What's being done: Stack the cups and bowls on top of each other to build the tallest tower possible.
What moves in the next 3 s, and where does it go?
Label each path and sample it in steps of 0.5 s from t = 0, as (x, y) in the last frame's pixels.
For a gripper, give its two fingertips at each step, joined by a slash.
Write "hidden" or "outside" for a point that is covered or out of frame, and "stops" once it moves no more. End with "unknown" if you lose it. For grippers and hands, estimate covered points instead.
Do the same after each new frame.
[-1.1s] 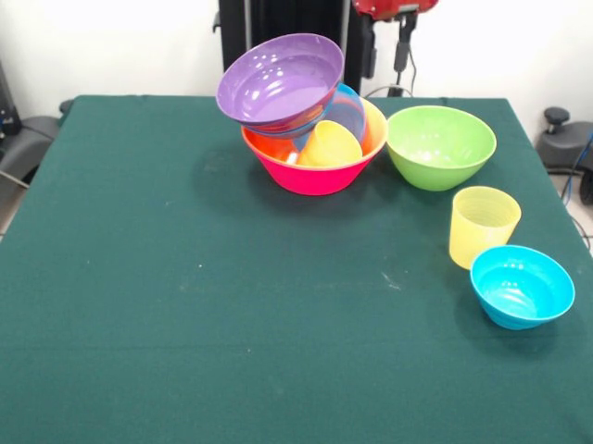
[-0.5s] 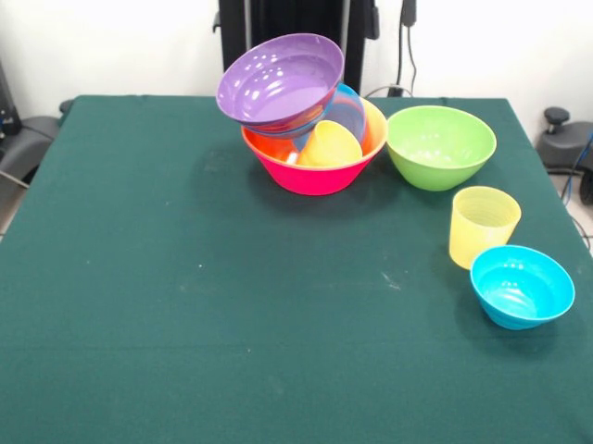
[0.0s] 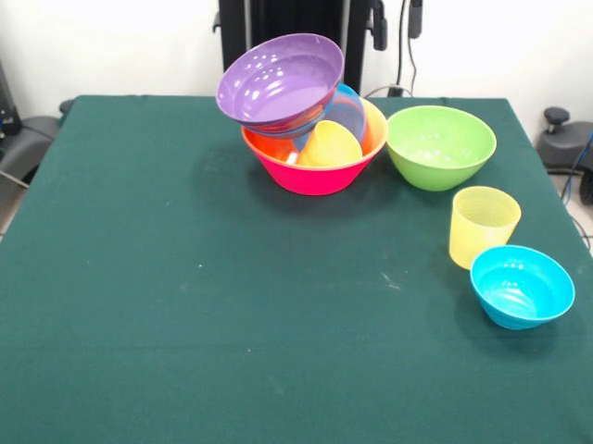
gripper: (413, 35)/(388, 44) (412, 51)/(388, 59) (419, 75)/(396, 81) (415, 93)/(394, 99) (411, 108)/(390, 114) (407, 116)/(385, 121) (407, 118)/(385, 122)

